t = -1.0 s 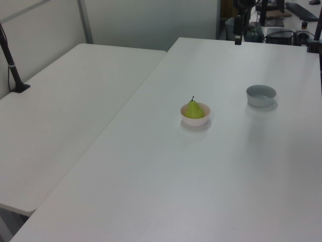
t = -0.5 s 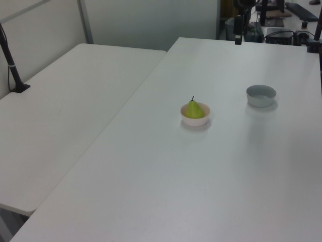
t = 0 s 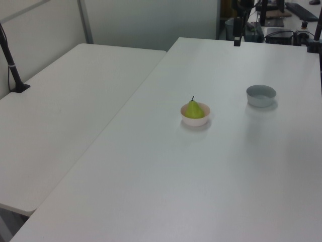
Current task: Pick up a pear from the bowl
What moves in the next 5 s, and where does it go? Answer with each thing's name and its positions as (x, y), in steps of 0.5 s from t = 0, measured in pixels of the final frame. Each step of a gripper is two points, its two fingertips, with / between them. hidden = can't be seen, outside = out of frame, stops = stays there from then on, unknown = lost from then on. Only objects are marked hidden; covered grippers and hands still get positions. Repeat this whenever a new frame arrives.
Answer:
green pear: (194, 110) (194, 110) (194, 110) (194, 110) (194, 110) (194, 110) (194, 110) (194, 111) (196, 105) (200, 92) (206, 79)
gripper: (242, 36)/(237, 46) (226, 52)/(224, 63) (209, 82)/(208, 95) (202, 93)/(200, 105) (197, 103)/(194, 115) (195, 105)/(192, 117) (194, 107)/(191, 118) (194, 108)/(191, 118) (195, 103)/(192, 113) (199, 86)/(195, 95) (205, 77)/(200, 85)

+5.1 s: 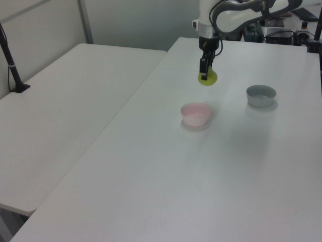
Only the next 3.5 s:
green pear: (207, 76) (209, 73) (206, 81) (205, 85) stops
gripper: (208, 72)/(204, 80) (211, 69)/(206, 77) (208, 77)/(203, 85) (207, 79)/(202, 87) (207, 80)/(203, 88) (207, 76)/(201, 87) (210, 64)/(204, 75) (220, 49)/(215, 60)

